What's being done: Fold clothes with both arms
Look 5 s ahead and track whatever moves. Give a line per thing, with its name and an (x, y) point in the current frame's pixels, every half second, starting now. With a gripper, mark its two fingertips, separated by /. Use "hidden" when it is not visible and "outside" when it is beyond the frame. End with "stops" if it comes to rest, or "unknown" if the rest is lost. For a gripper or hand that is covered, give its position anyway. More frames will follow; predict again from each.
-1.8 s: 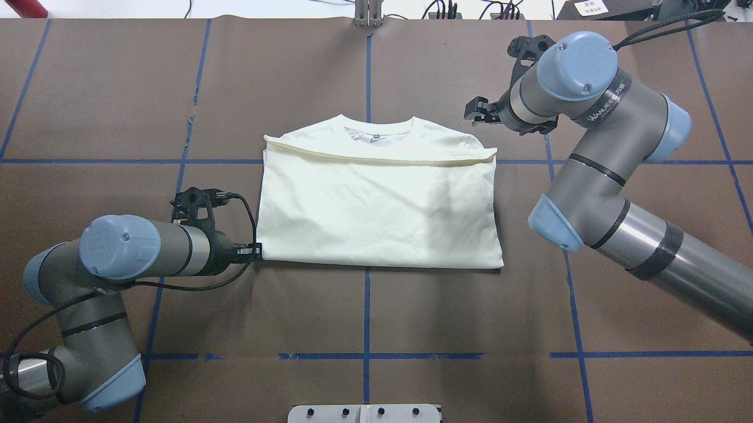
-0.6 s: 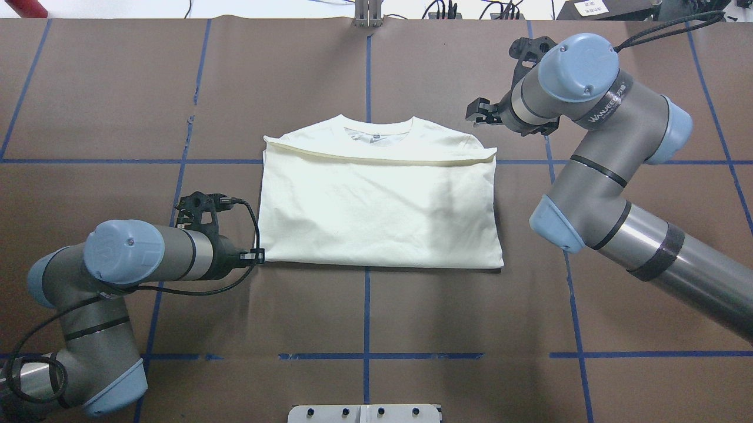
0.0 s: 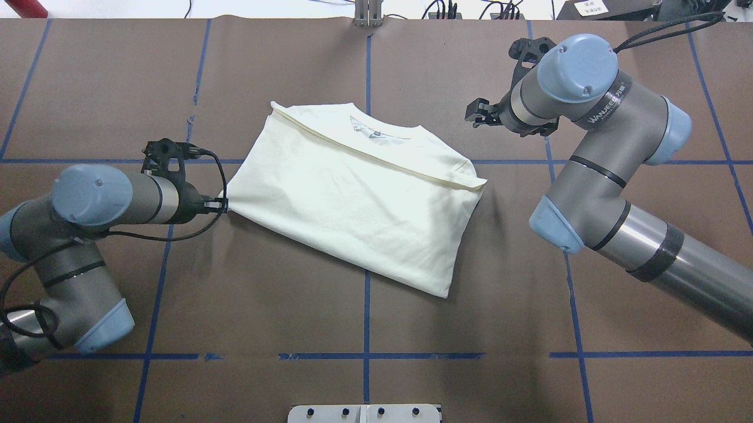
cream T-shirt: (360, 194) (331, 179) (321, 159) (316, 157) (316, 157) (316, 157) (316, 157) (316, 157) (325, 166) (335, 177) (346, 186)
robot's left gripper: (221, 204)/(222, 204) (217, 119)/(218, 119) (226, 71)/(228, 72) (198, 65)/(224, 69) (180, 72)/(218, 78) stops
robot's right gripper: (476, 124)/(520, 132) (476, 124)/(519, 132) (472, 125)/(515, 133) (442, 137)/(483, 149) (403, 149)/(434, 163) (396, 165)/(422, 175) (396, 173)/(418, 182) (398, 177)/(410, 182) (399, 177)/(399, 177) (408, 200)/(408, 200) (424, 230)/(425, 230)

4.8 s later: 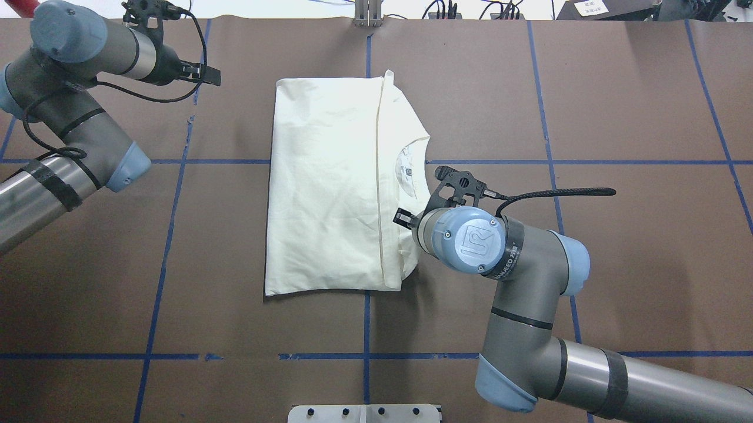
cream T-shirt: (344, 184) (350, 189) (356, 193) (356, 193) (356, 193) (356, 193) (356, 193) (356, 193) (356, 193) (361, 196) (366, 199)
robot's left gripper: (181, 76)/(219, 82) (182, 76)/(220, 82) (183, 76)/(221, 82) (184, 75)/(221, 82) (179, 87)/(216, 93) (155, 99)/(193, 109) (149, 101)/(187, 114) stops
robot's right gripper: (418, 225)/(419, 226) (435, 233)/(435, 233) (419, 237)/(450, 242) (398, 251)/(443, 243) (391, 241)/(437, 231) (392, 256)/(435, 237) (399, 290)/(428, 271) (406, 290)/(419, 281) (410, 285)/(413, 283) (431, 282)/(432, 282) (445, 289)/(447, 288)

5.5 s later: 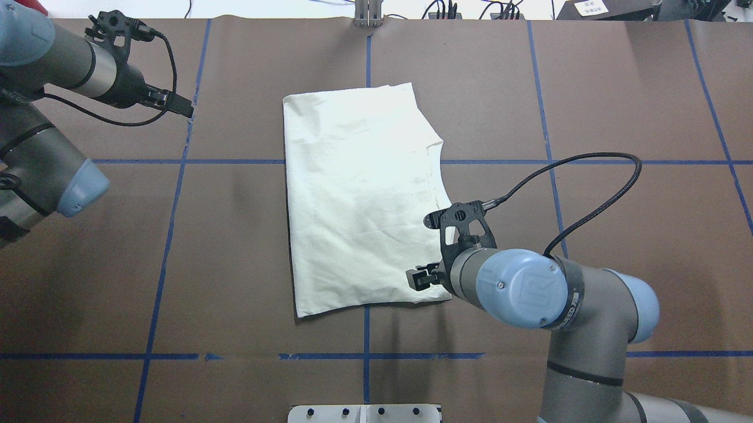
robot's left gripper: (152, 103)/(191, 114) (177, 138)/(218, 139) (235, 212)/(273, 199) (281, 274)/(303, 260) (287, 304)/(310, 291) (288, 309)/(311, 297) (296, 304)/(316, 293) (298, 303)/(317, 293) (308, 297)/(309, 297) stops
robot's right gripper: (421, 272)/(460, 261) (417, 225)/(464, 230) (414, 206)/(457, 223) (416, 202)/(458, 221) (418, 201)/(459, 220) (419, 201)/(460, 220) (419, 201)/(460, 220) (419, 201)/(460, 220) (424, 204)/(464, 224) (439, 234)/(470, 250) (436, 256)/(462, 269)

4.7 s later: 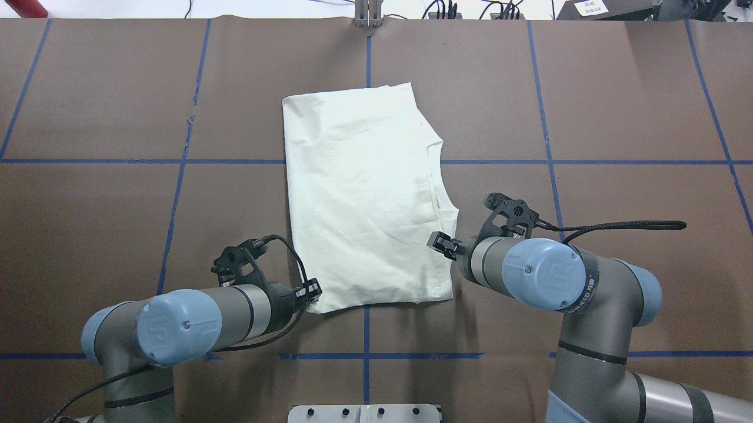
cream T-shirt: (366, 199) (366, 199) (366, 199) (366, 199) (366, 199) (366, 205) (368, 228) (370, 251) (370, 249) (370, 242) (370, 234)
robot's left gripper: (313, 296)/(314, 296) (312, 296)/(312, 296) (310, 297)/(311, 296) (311, 296)/(312, 296) (311, 296)/(311, 295) (310, 296)/(311, 295) (311, 297)/(312, 297) (282, 314)/(282, 313) (277, 294)/(278, 294) (287, 239)/(288, 239) (294, 207)/(295, 207)
robot's right gripper: (437, 245)/(468, 260) (436, 261)/(461, 273) (437, 263)/(458, 273) (437, 263)/(458, 273) (434, 264)/(455, 273) (437, 266)/(439, 267) (439, 262)/(441, 263) (465, 284)/(467, 285) (440, 280)/(443, 282) (425, 239)/(428, 241) (426, 209)/(428, 211)

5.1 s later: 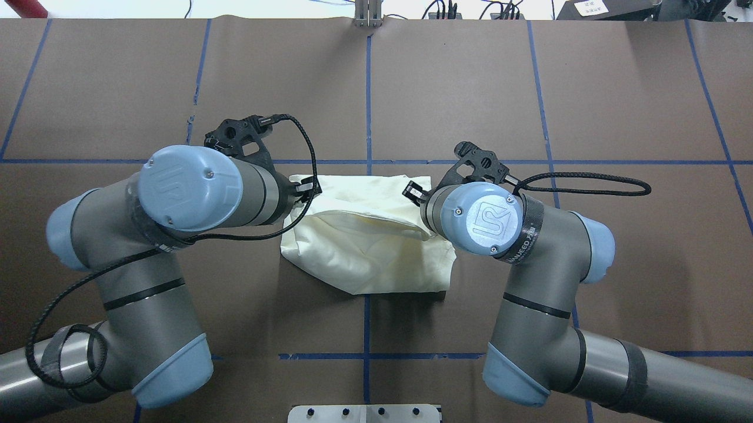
cream T-shirt: (369, 233) (370, 227) (371, 220) (373, 216) stops
robot's left gripper: (297, 202)/(298, 202) (302, 190)/(302, 190) (300, 190)/(300, 189) (298, 191)/(299, 190) (273, 175)/(305, 171) (250, 161)/(295, 159) stops
robot's right gripper: (427, 206)/(429, 208) (423, 198)/(425, 199) (423, 183)/(425, 184) (424, 174)/(428, 177) (401, 156)/(434, 169) (380, 180)/(424, 190) (385, 217)/(428, 215) (389, 220)/(431, 216) (388, 189)/(429, 186) (402, 138)/(442, 138) (417, 93)/(458, 98)

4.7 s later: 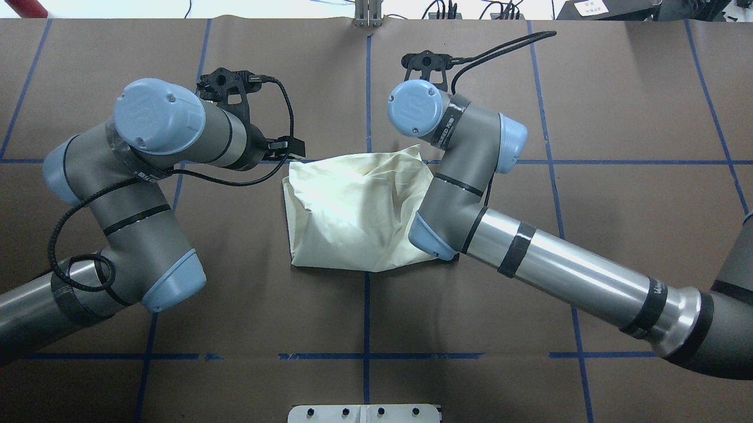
cream T-shirt: (372, 211) (372, 211) (372, 211) (372, 211) (372, 211) (372, 211) (372, 211) (367, 214) (353, 223) (341, 230) (341, 230)
robot's left gripper: (251, 159)/(296, 156) (256, 165)/(300, 162) (270, 197)/(309, 199) (298, 215)/(332, 230) (300, 211)/(331, 237) (298, 214)/(325, 237) (313, 224)/(323, 233) (312, 236)/(313, 237) (283, 267)/(283, 267) (275, 273)/(276, 273) (269, 269)/(273, 270)
robot's right gripper: (409, 117)/(450, 118) (414, 88)/(456, 94) (411, 89)/(453, 95) (411, 89)/(453, 94) (413, 90)/(455, 95) (417, 92)/(459, 98) (419, 94)/(461, 99) stops

